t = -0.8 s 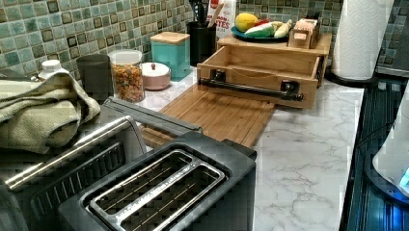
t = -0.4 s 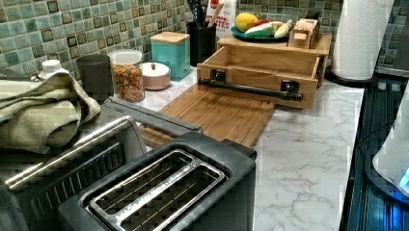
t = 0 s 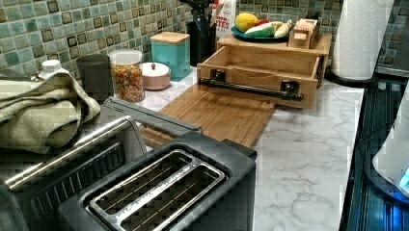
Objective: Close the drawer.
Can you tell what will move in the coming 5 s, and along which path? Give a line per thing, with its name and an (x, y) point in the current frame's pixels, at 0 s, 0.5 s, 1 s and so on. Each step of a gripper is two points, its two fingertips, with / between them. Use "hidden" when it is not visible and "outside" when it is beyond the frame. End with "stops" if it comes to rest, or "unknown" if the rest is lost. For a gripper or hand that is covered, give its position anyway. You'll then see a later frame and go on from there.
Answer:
wooden drawer with black handle: (261, 76) (261, 76) (261, 76) (261, 76) (262, 74) (266, 69) (271, 60) stops
robot gripper: (206, 36)/(203, 34) (216, 59)/(213, 58) (225, 82)/(222, 82) (234, 101)/(230, 101) (236, 96)/(232, 96) (240, 89)/(236, 89) (249, 76)/(245, 76) (253, 71)/(249, 71) stops

